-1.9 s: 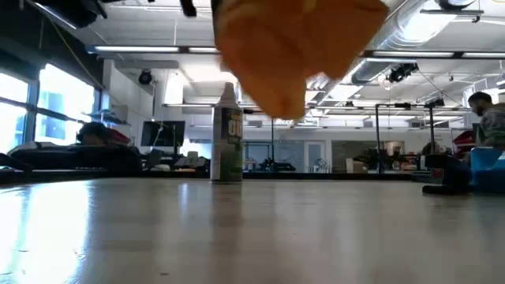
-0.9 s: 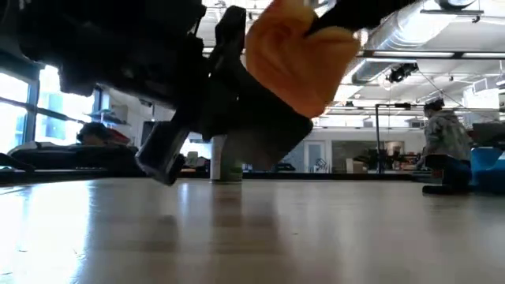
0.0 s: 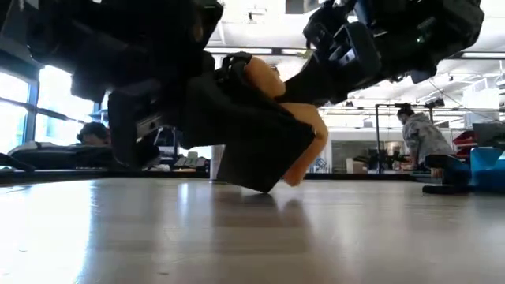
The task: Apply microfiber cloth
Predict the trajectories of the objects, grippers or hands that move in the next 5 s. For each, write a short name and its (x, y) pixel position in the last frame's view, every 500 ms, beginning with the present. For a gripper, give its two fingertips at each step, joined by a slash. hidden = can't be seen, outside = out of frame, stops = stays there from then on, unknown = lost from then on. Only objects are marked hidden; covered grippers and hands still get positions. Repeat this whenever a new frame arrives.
orange microfiber cloth: (282, 122) (275, 142) (264, 144) (251, 160) (254, 165) (239, 159) (240, 169) (247, 174) (261, 171) (276, 155) (281, 167)
black smartphone: (264, 149) (263, 196) (263, 196) (256, 195) (244, 196) (225, 200) (228, 200) (238, 198) (256, 194) (267, 192) (270, 192)
left gripper: (314, 134)/(292, 121) (270, 150)/(285, 133) (252, 157)/(266, 140) (238, 204)/(252, 189) (193, 202)/(212, 188) (160, 161)/(178, 155) (186, 187)/(204, 179) (204, 192)/(220, 184) (210, 167)/(220, 158) (214, 171)/(220, 163) (236, 186)/(241, 179)
right gripper: (273, 100)/(276, 94) (271, 114)/(275, 106) (260, 112)/(264, 103) (241, 150)/(240, 140) (251, 154)/(251, 146) (244, 138)/(245, 131) (237, 151)/(238, 143) (240, 157)/(241, 149) (257, 152)/(259, 145) (271, 131)/(275, 124) (265, 145)/(268, 138)

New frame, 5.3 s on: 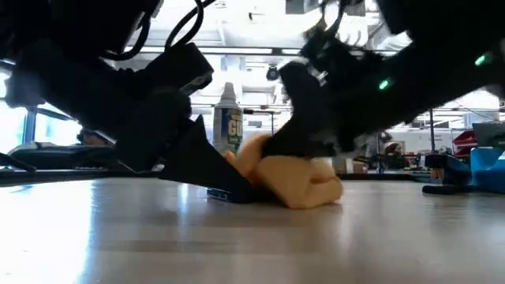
orange microfiber cloth: (284, 174) (308, 175) (273, 176) (275, 174) (363, 174) (366, 171) (368, 167) (355, 167) (335, 170) (333, 174) (416, 159)
black smartphone: (272, 192) (275, 192) (275, 192) (274, 192) (280, 192) (279, 192) (277, 192) (273, 192) (272, 194) (296, 204) (295, 204)
left gripper: (249, 196)/(254, 189) (246, 191)/(252, 185) (250, 193)/(254, 188) (250, 191)/(255, 185) (248, 190)/(254, 185) (247, 190)/(253, 185) (246, 190)/(251, 185) (217, 170)/(223, 164) (187, 148)/(193, 141) (220, 167)/(226, 161) (247, 181)/(253, 175)
right gripper: (261, 153)/(264, 146) (304, 166)/(308, 159) (256, 168)/(259, 161) (263, 172)/(265, 165) (344, 165)/(347, 157) (349, 157)/(353, 150) (355, 150)/(358, 143) (343, 147)/(347, 139) (325, 150)/(328, 141) (324, 166)/(327, 159) (425, 149)/(431, 141)

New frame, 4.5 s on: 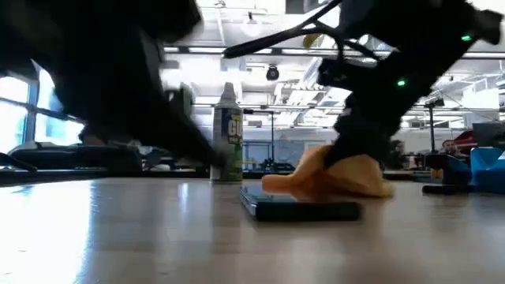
orange microfiber cloth: (333, 174) (416, 159) (415, 164) (334, 182) (318, 166) (257, 136) (216, 151) (191, 173) (197, 175) (202, 174) (216, 170)
black smartphone: (296, 204) (295, 204) (270, 203) (202, 196) (156, 189) (171, 191) (175, 193) (180, 195) (194, 192) stops
left gripper: (220, 167)/(226, 161) (247, 181)/(253, 175) (240, 185)/(247, 180) (192, 173)/(200, 168) (156, 157)/(165, 150) (136, 180)/(144, 175) (130, 178)/(138, 172) (126, 168)/(134, 161) (141, 174)/(149, 168) (171, 195)/(178, 188) (170, 193)/(176, 186)
right gripper: (324, 166)/(327, 159) (425, 149)/(431, 141) (440, 141)/(441, 132) (350, 157)/(346, 147) (309, 148)/(310, 139) (262, 97)/(265, 90) (219, 123)/(222, 116) (188, 160)/(192, 153) (195, 163)/(198, 156) (197, 162)/(200, 155) (208, 154)/(211, 147)

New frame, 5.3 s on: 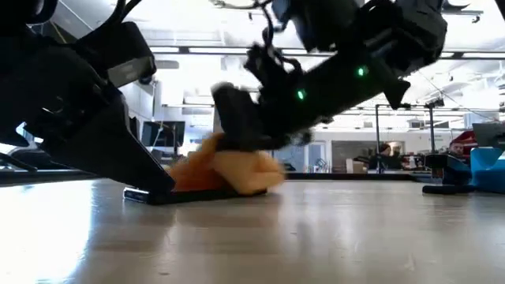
orange microfiber cloth: (225, 167) (170, 176) (241, 170) (178, 170) (268, 176) (223, 174) (246, 176) (223, 174) (208, 174) (193, 175) (178, 175)
black smartphone: (195, 193) (194, 193) (194, 192) (195, 192) (197, 192) (195, 193) (181, 192) (179, 192) (175, 193) (168, 193) (160, 193)
right gripper: (215, 150)/(218, 143) (171, 166)/(175, 159) (233, 160)/(236, 153) (180, 168)/(184, 161) (264, 168)/(265, 160) (195, 161)/(198, 154) (236, 169)/(239, 161) (206, 163)/(209, 156) (200, 167)/(202, 160) (188, 167)/(191, 160) (177, 166)/(181, 159)

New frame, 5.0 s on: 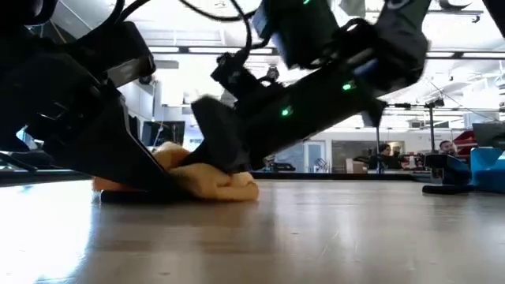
orange microfiber cloth: (178, 175) (195, 170) (156, 168) (190, 168) (255, 165) (260, 170) (259, 173) (235, 171) (276, 170) (213, 173) (204, 171)
black smartphone: (160, 193) (153, 194) (160, 193) (189, 192) (214, 192) (220, 192) (228, 192) (245, 191) (300, 189) (241, 192) (231, 192)
left gripper: (169, 194)/(175, 188) (162, 194)/(171, 187) (162, 193)/(172, 187) (167, 191)/(173, 185) (166, 191)/(172, 185) (165, 191)/(171, 185) (164, 192)/(170, 186) (163, 197)/(169, 191) (162, 200)/(169, 192) (234, 162)/(240, 155) (206, 191)/(212, 185)
right gripper: (177, 166)/(181, 159) (186, 160)/(189, 153) (153, 152)/(156, 146) (196, 156)/(199, 149) (260, 148)/(264, 142) (276, 159)/(279, 152) (283, 167)/(286, 161) (252, 165)/(256, 160) (289, 165)/(294, 160) (229, 163)/(234, 157) (215, 166)/(220, 160)

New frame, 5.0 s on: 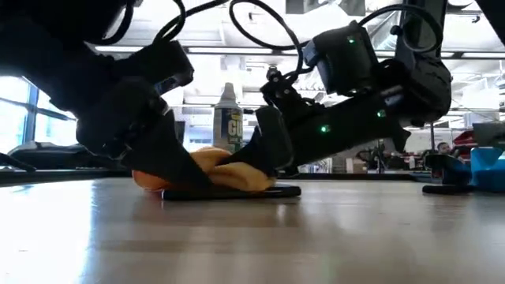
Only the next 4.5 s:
orange microfiber cloth: (204, 171) (238, 171) (298, 163) (365, 153) (397, 164) (400, 168) (396, 171) stops
black smartphone: (231, 192) (229, 192) (222, 193) (215, 193) stops
left gripper: (206, 191)/(212, 185) (200, 191)/(206, 185) (191, 148)/(197, 142) (182, 94)/(186, 87) (166, 90)/(170, 84) (156, 97)/(160, 91) (146, 107)/(150, 101) (136, 103)/(140, 96) (124, 78)/(128, 71) (114, 60)/(119, 54)
right gripper: (215, 166)/(220, 160) (255, 165)/(260, 160) (307, 151)/(311, 145) (361, 133)/(365, 127) (392, 152)/(390, 145) (398, 144)/(391, 136) (398, 129)/(385, 121) (395, 115)/(383, 102) (387, 101)/(386, 76) (391, 92)/(402, 60)

